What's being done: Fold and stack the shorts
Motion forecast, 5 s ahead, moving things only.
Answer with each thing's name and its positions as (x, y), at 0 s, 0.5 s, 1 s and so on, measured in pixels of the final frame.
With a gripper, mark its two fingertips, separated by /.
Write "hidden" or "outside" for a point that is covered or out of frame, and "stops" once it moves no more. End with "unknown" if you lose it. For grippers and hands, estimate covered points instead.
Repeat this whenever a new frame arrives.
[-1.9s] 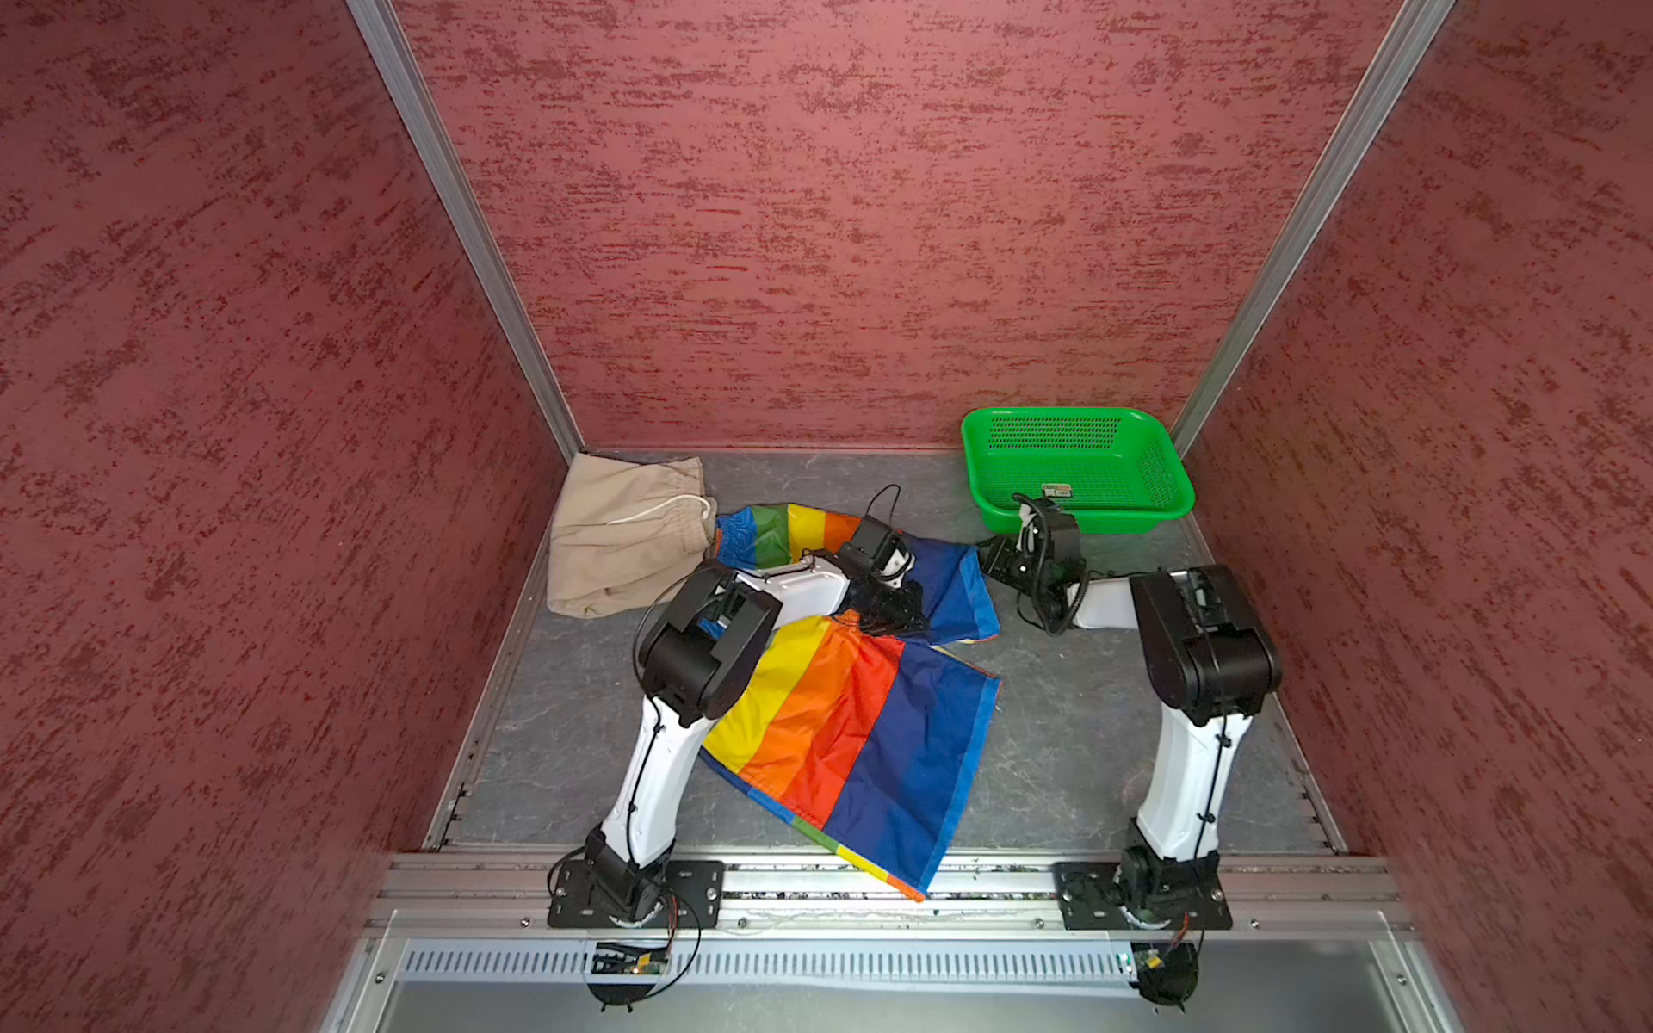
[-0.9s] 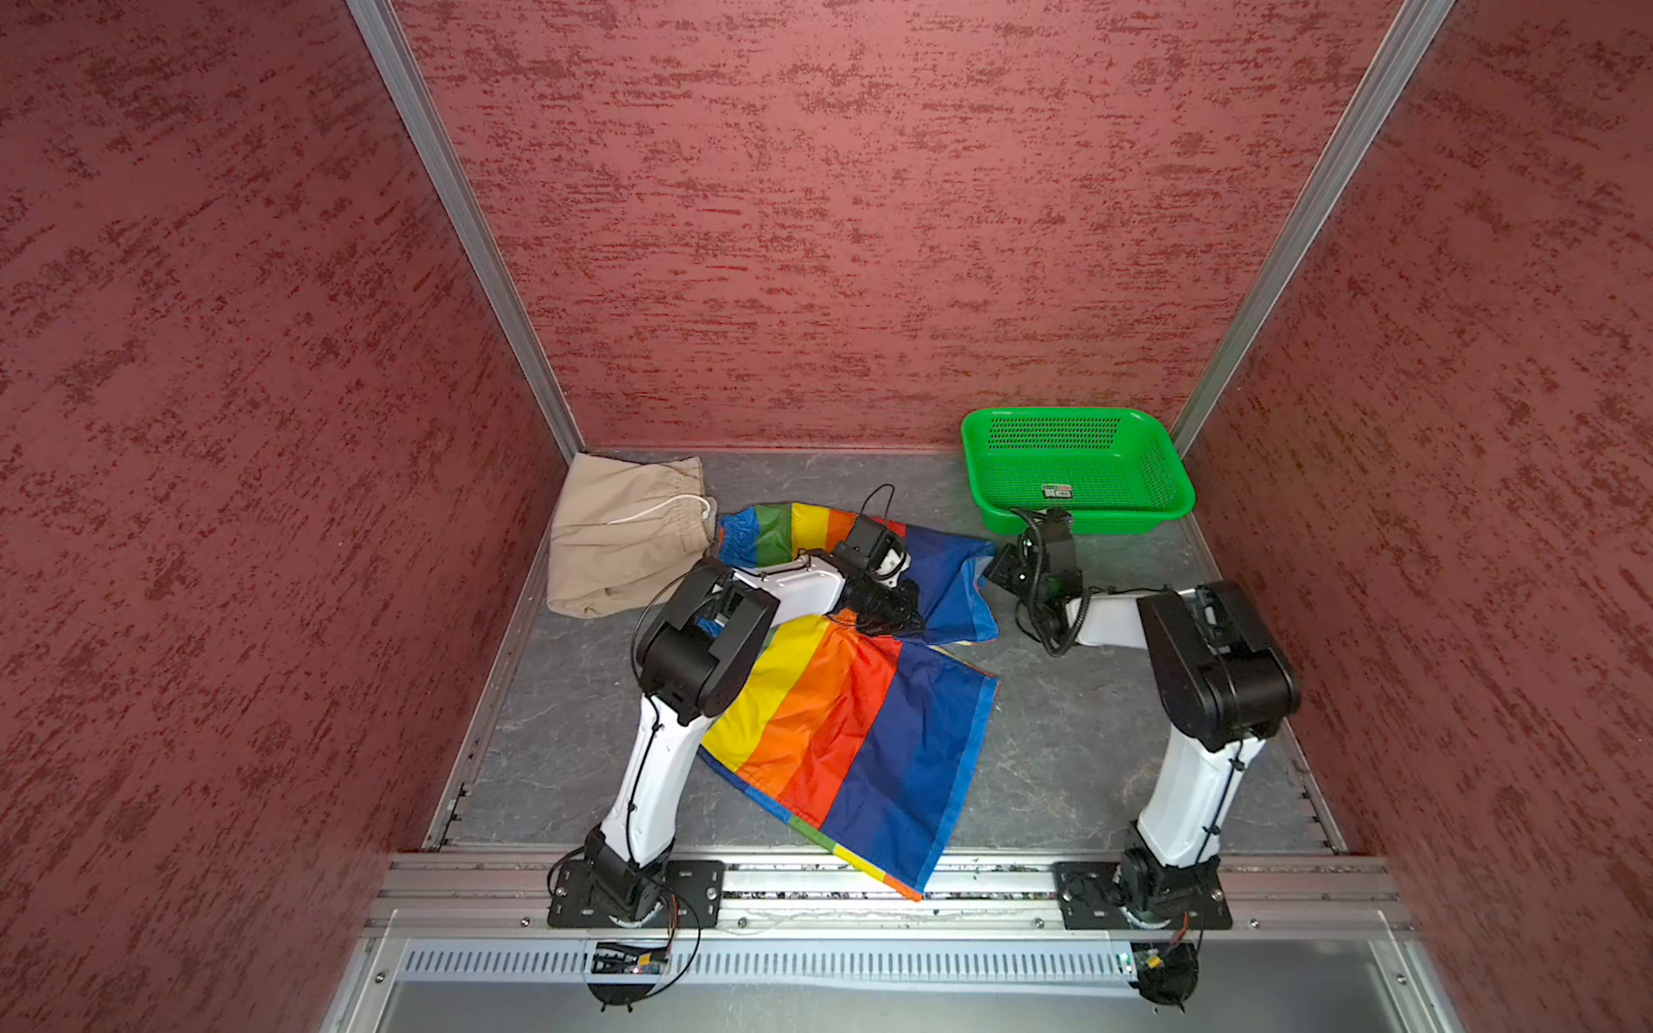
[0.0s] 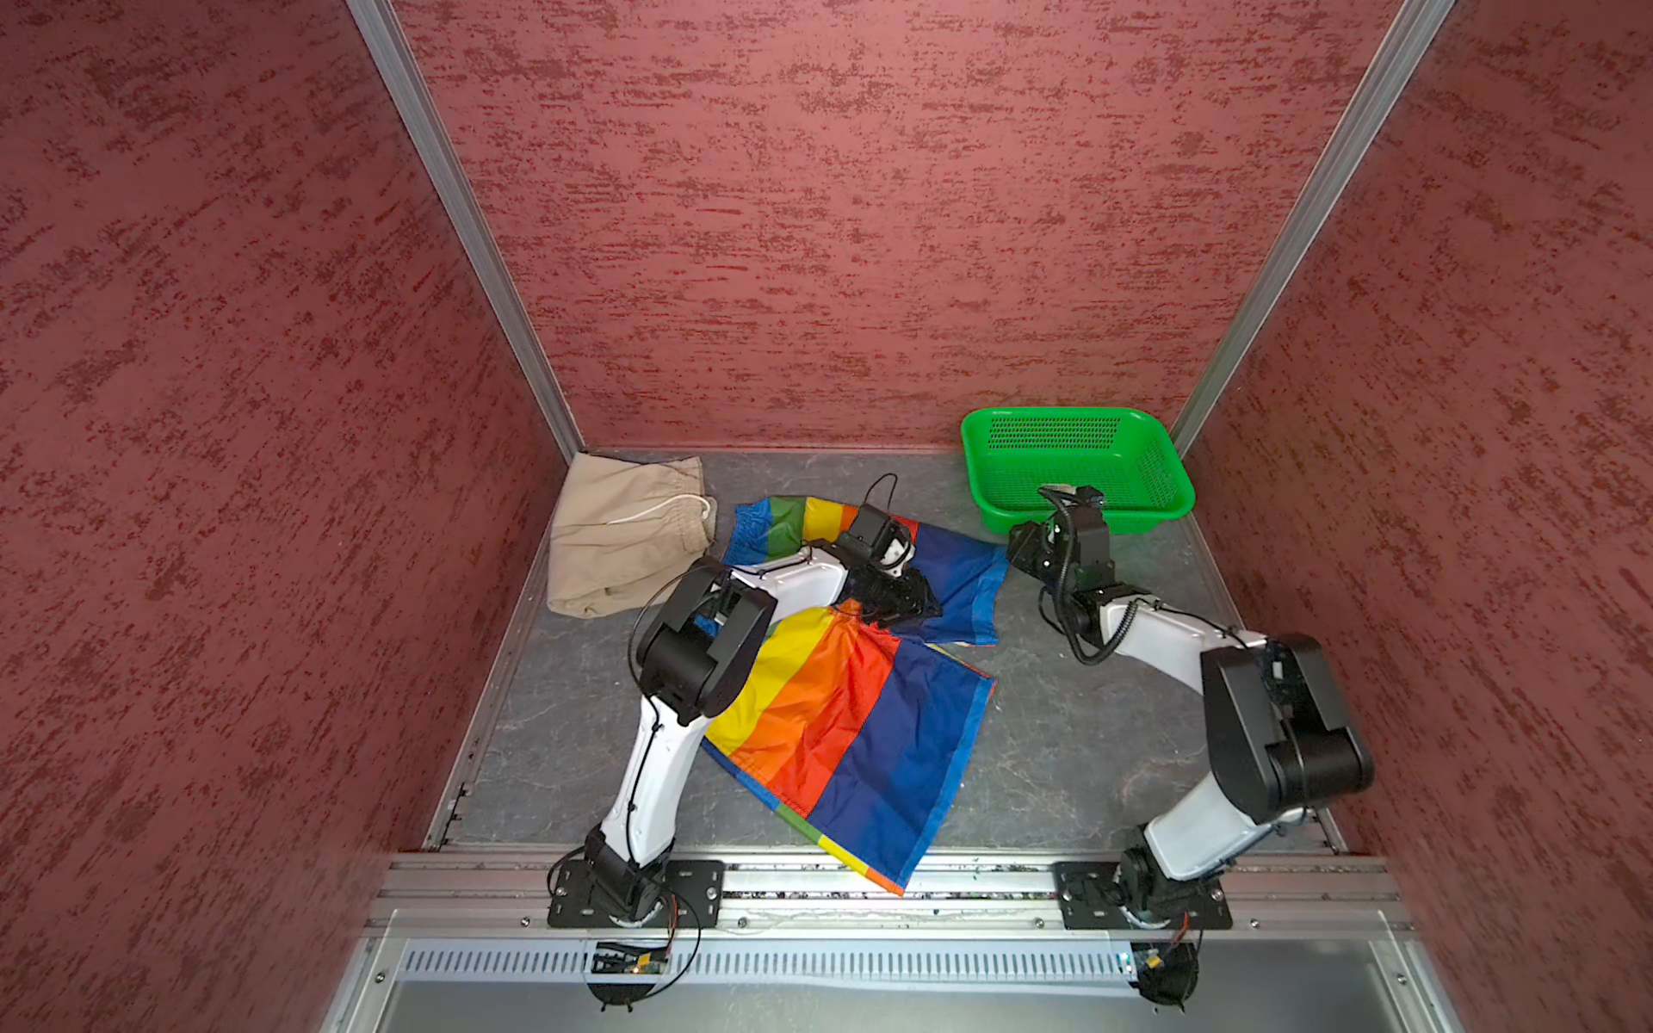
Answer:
robot's left gripper: (919, 620)/(941, 613) (901, 553)/(930, 543) (879, 564)/(907, 553) (872, 559)/(903, 547) (872, 559)/(905, 545) (873, 558)/(907, 543) (810, 509)/(851, 490) (759, 590)/(777, 581) (737, 597)/(751, 589) (745, 517)/(775, 500) (731, 535)/(762, 519)
robot's right gripper: (1010, 530)/(1033, 542) (972, 619)/(997, 630) (971, 623)/(996, 636) (984, 622)/(1008, 637) (978, 629)/(979, 629) (1029, 618)/(1038, 626) (1019, 602)/(1056, 615) (992, 646)/(1030, 649) (983, 666)/(1024, 664) (1015, 560)/(1052, 576) (986, 545)/(1019, 558)

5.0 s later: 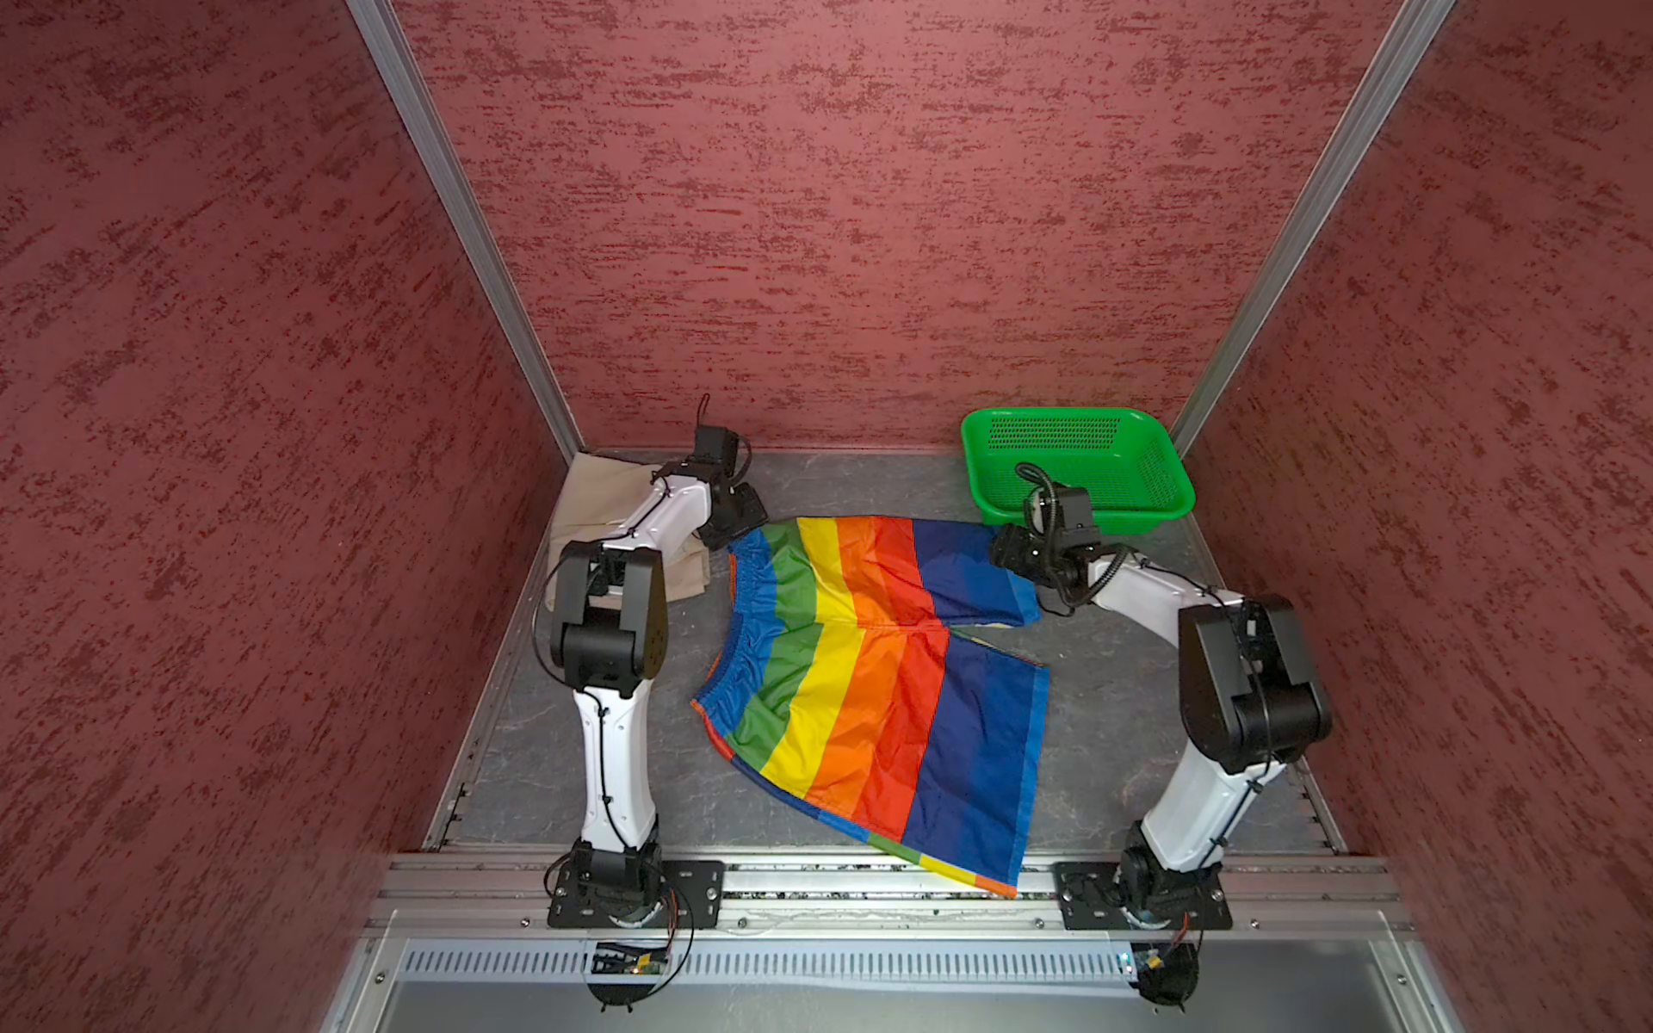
rainbow striped shorts: (878, 687) (878, 687) (878, 687) (878, 687) (880, 648) (884, 630) (876, 644) (863, 650) (851, 655) (847, 651) (865, 638)
robot's left gripper: (731, 535)/(762, 519) (737, 602)/(746, 599) (689, 713)/(739, 699) (713, 739)/(742, 730) (735, 701)/(736, 701) (722, 617)/(722, 617) (712, 614)/(713, 613) (707, 612)/(708, 612) (699, 616)/(703, 612) (702, 610)/(702, 609) (712, 637)/(712, 636)
robot's right gripper: (986, 546)/(1019, 558) (921, 677)/(966, 653) (926, 854)/(970, 814) (955, 892)/(996, 857) (987, 790)/(988, 790) (1049, 657)/(1049, 657) (1057, 616)/(1058, 616) (999, 538)/(999, 538) (931, 535)/(932, 535) (917, 527)/(917, 527) (960, 507)/(960, 507)

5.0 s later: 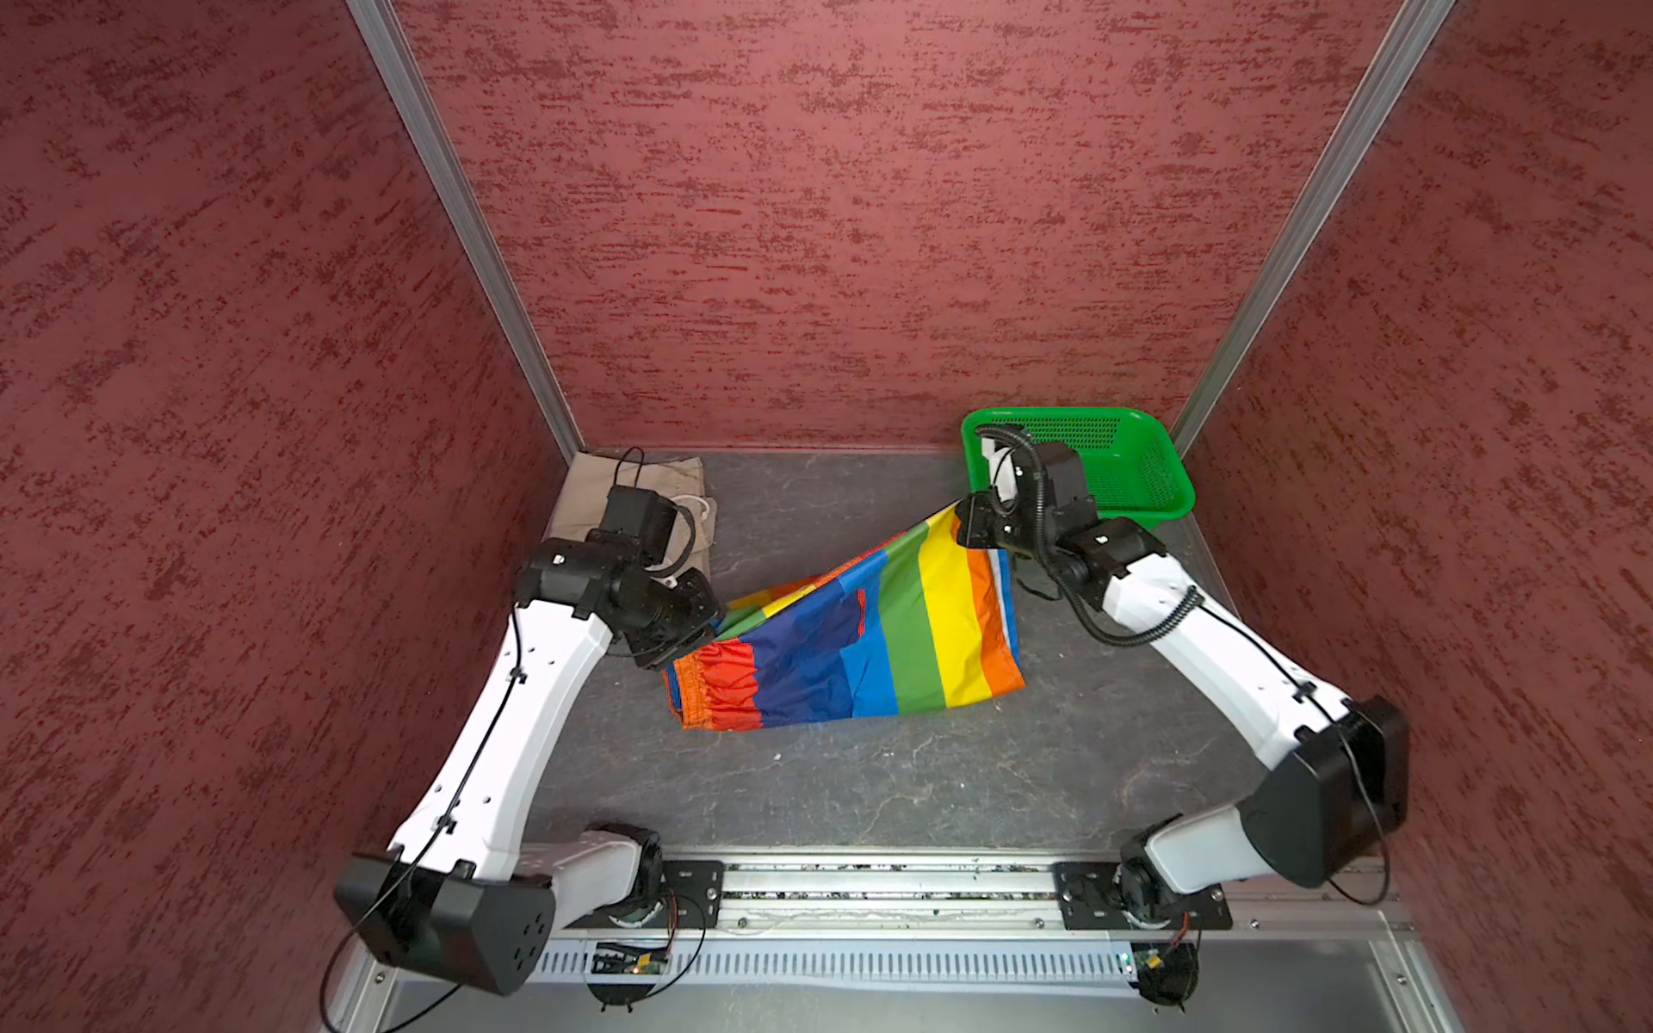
rainbow striped shorts: (865, 638) (839, 664) (841, 654) (840, 647) (838, 640) (839, 633) (843, 635) (861, 636) (879, 638) (898, 640) (904, 638)
robot's left gripper: (712, 637)/(712, 636) (698, 742)/(698, 741) (700, 677)/(701, 676) (688, 645)/(689, 644) (673, 646)/(705, 612) (672, 600)/(714, 575) (685, 661)/(715, 643) (716, 695)/(743, 681) (766, 678)/(799, 659) (683, 618)/(708, 592) (645, 619)/(670, 582)
robot's right gripper: (960, 507)/(960, 507) (962, 591)/(963, 591) (950, 547)/(950, 547) (895, 521)/(895, 521) (893, 527)/(924, 525) (921, 482)/(957, 482) (909, 553)/(910, 553) (946, 562)/(946, 562) (894, 534)/(920, 531) (784, 653)/(817, 624) (768, 750)/(794, 704)

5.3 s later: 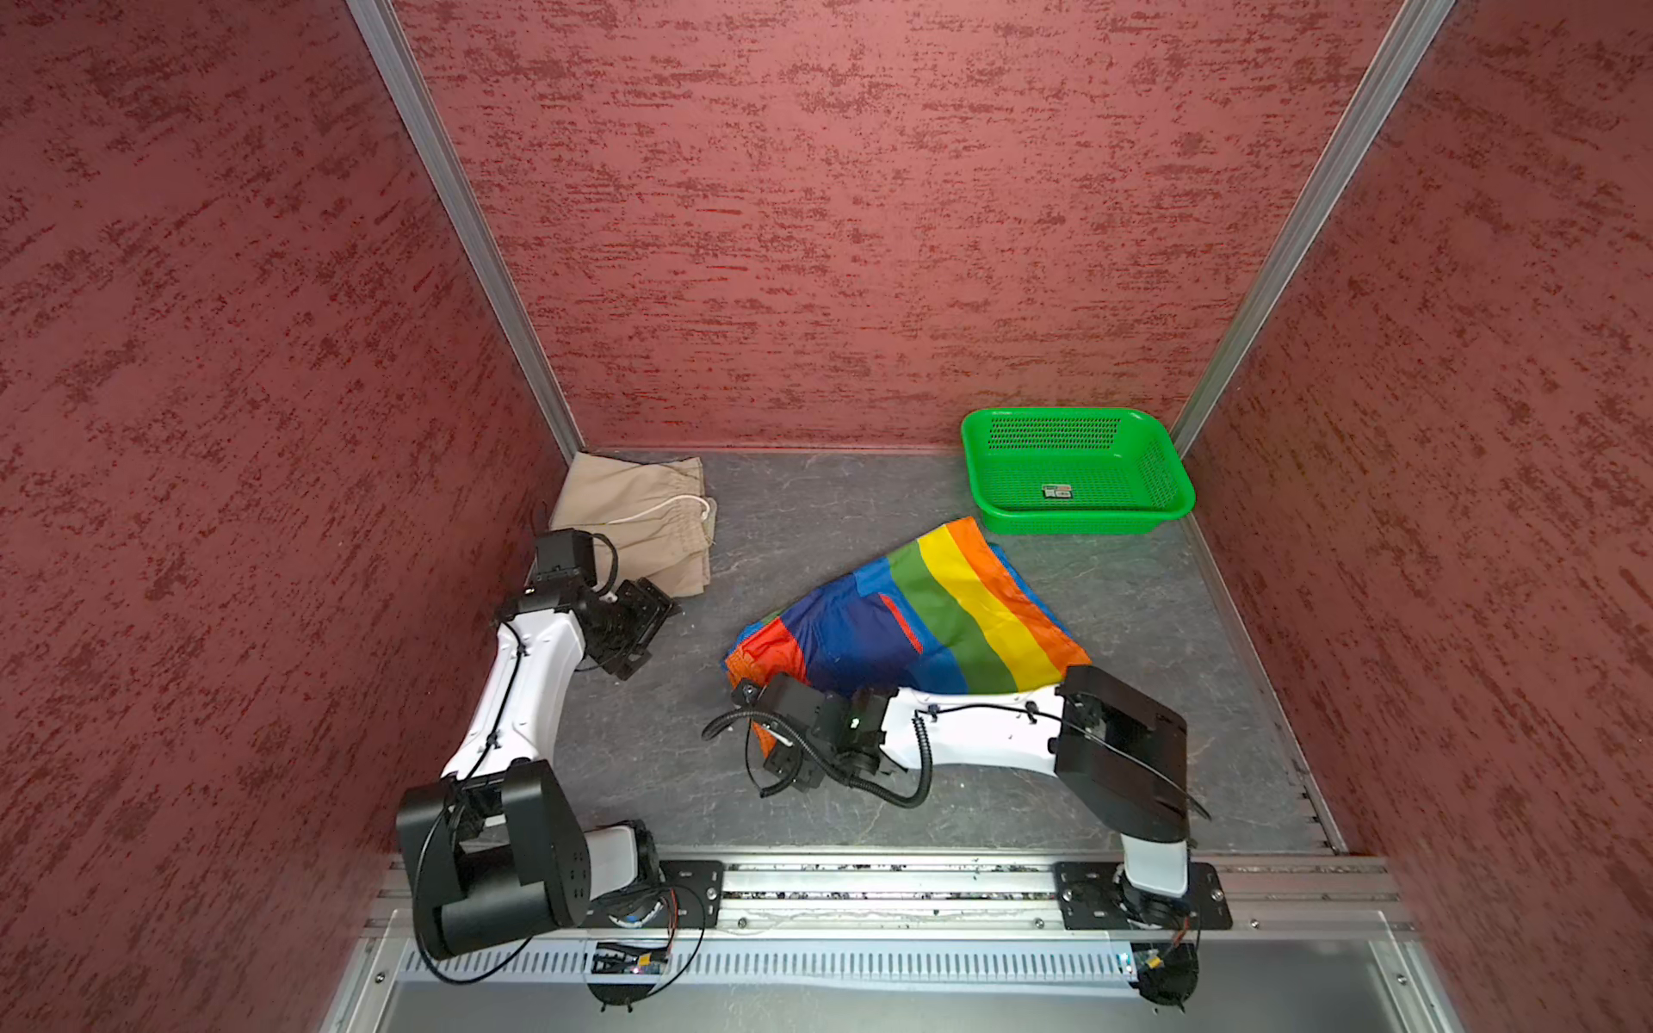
rainbow striped shorts: (907, 635) (909, 635) (904, 628) (904, 630) (874, 630) (843, 630) (818, 632) (812, 637) (811, 648) (819, 663) (832, 671)
robot's left gripper: (652, 652)/(680, 610) (669, 690)/(699, 644) (703, 708)/(739, 655) (738, 687)/(763, 649) (744, 628)/(747, 624) (732, 591)/(738, 586) (715, 554)/(721, 551) (715, 563)/(720, 560) (729, 543)/(734, 541) (734, 542)/(741, 541) (788, 565)/(795, 565)
robot's right gripper: (778, 761)/(803, 715) (779, 759)/(797, 717) (774, 720)/(776, 718) (765, 703)/(767, 701) (772, 708)/(797, 680) (851, 641)/(852, 641) (787, 639)/(788, 639) (802, 587)/(802, 587) (770, 610)/(770, 610) (870, 625)/(870, 625) (906, 670)/(906, 671)

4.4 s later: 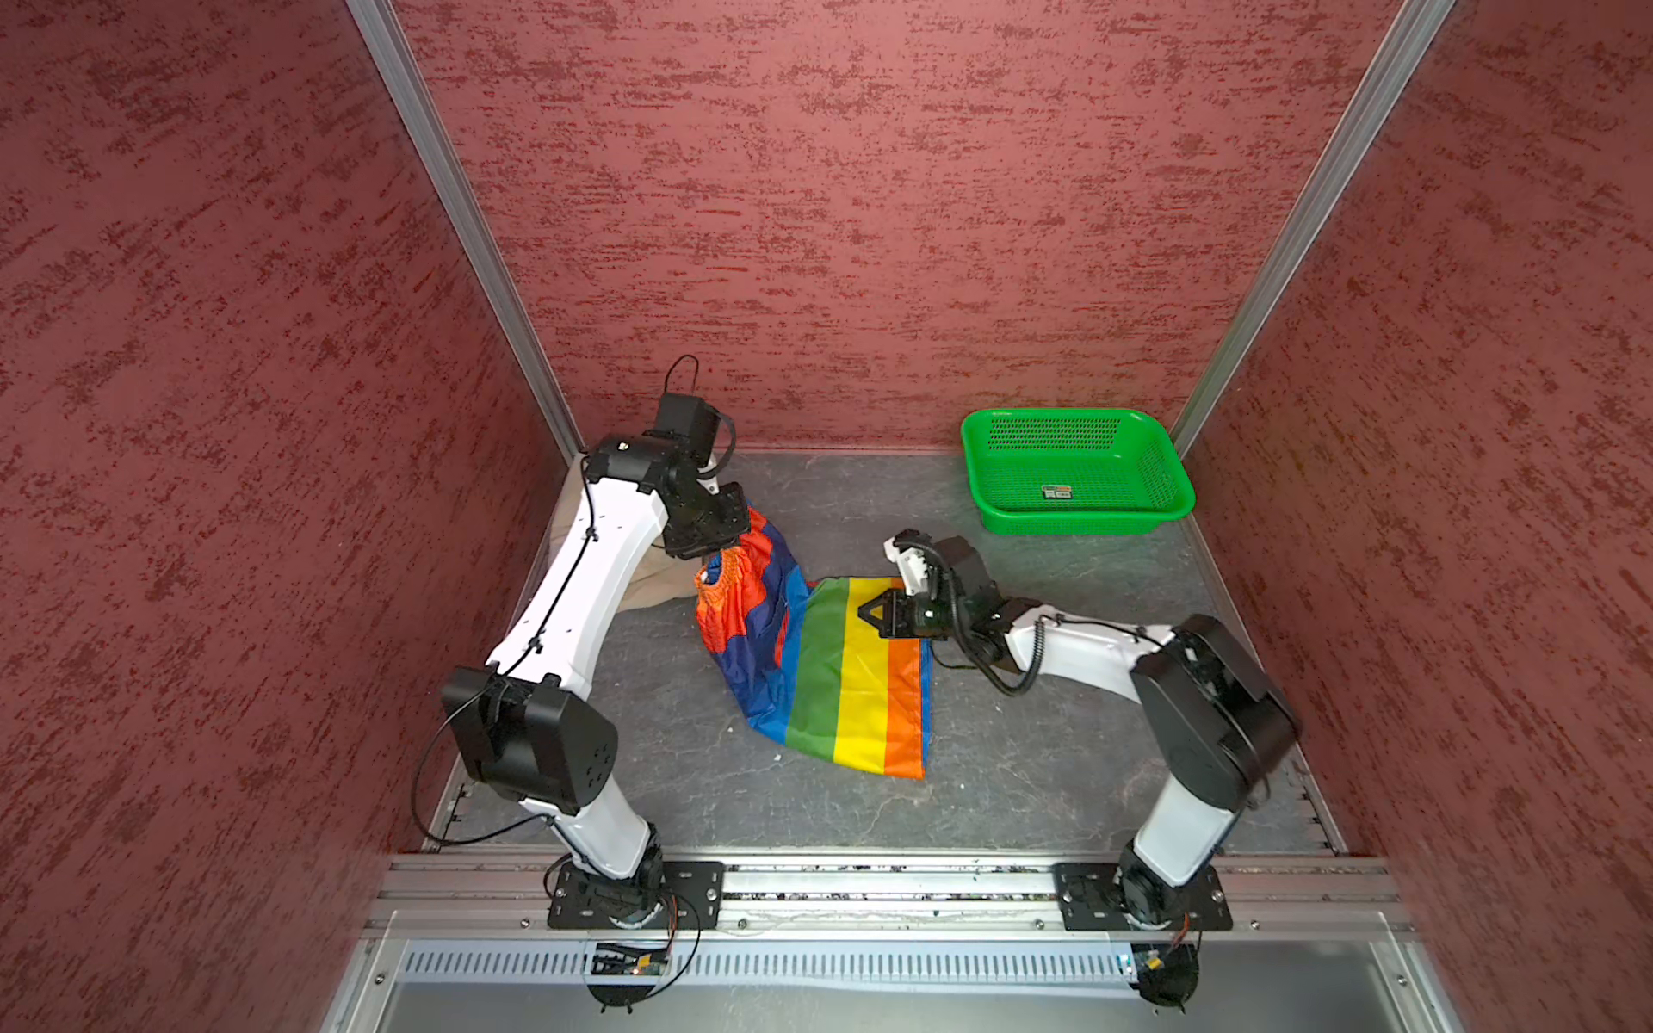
rainbow striped shorts: (816, 661) (829, 669) (838, 674) (840, 674) (841, 674) (837, 674) (836, 675) (832, 677) (838, 676) (849, 672) (855, 669)
robot's left gripper: (732, 542)/(738, 540) (772, 554)/(779, 553) (838, 617)/(867, 616) (896, 607)/(940, 594) (829, 665)/(852, 658) (854, 683)/(885, 675) (843, 686)/(875, 681) (825, 717)/(855, 712) (822, 730)/(850, 724) (832, 730)/(857, 724) (844, 719)/(888, 705)
robot's right gripper: (857, 614)/(857, 614) (901, 674)/(901, 674) (910, 667)/(911, 667) (925, 667)/(926, 667) (919, 636)/(920, 636) (897, 643)/(898, 643) (888, 549)/(918, 550) (826, 597)/(854, 592) (875, 593)/(875, 593) (922, 618)/(922, 618) (912, 606)/(919, 607)

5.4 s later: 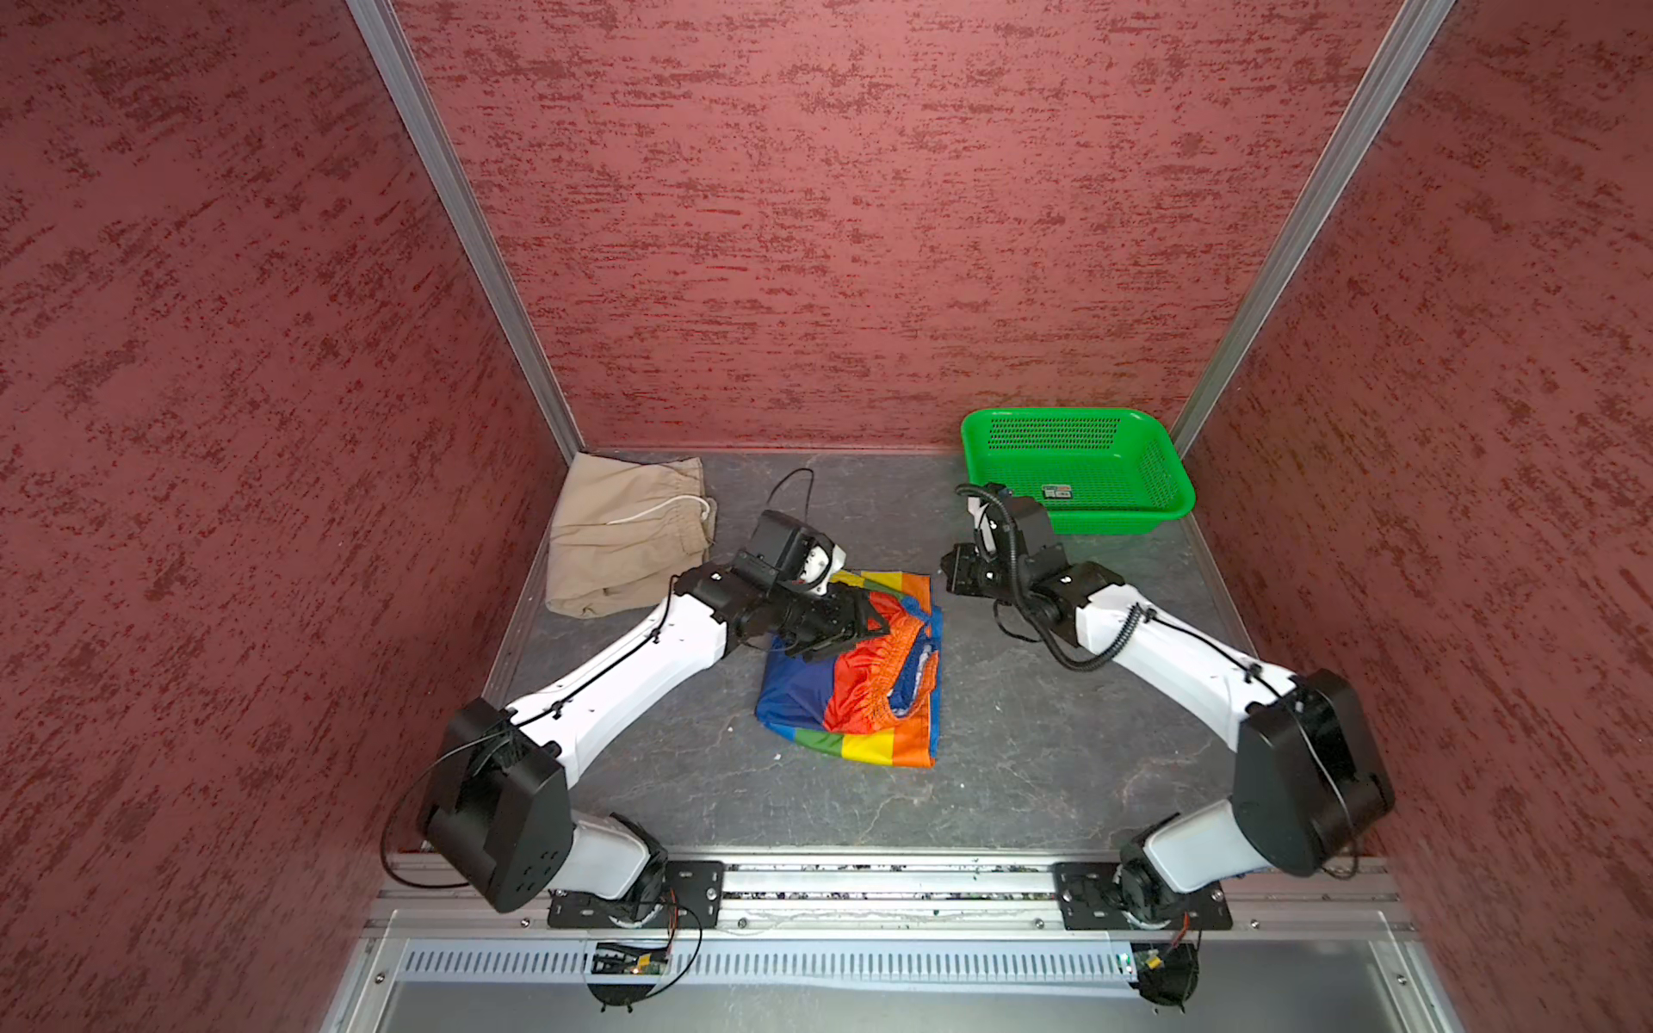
rainbow striped shorts: (855, 669) (853, 665) (849, 661) (846, 658) (853, 656) (855, 656) (859, 650) (871, 637) stops
robot's left gripper: (856, 644)/(886, 631) (802, 665)/(817, 656) (804, 674)/(814, 668) (806, 681)/(814, 675) (809, 678)/(818, 672) (812, 673)/(834, 659) (835, 674)/(855, 662) (847, 709)/(866, 698) (759, 591)/(793, 560) (722, 614)/(747, 571) (740, 660)/(774, 616)
robot's right gripper: (939, 564)/(945, 565) (891, 663)/(902, 665) (874, 656)/(892, 661) (915, 632)/(915, 632) (924, 665)/(930, 667) (919, 566)/(933, 568) (864, 626)/(864, 626) (869, 593)/(883, 596) (820, 588)/(860, 564) (786, 689)/(817, 649) (809, 685)/(810, 684)

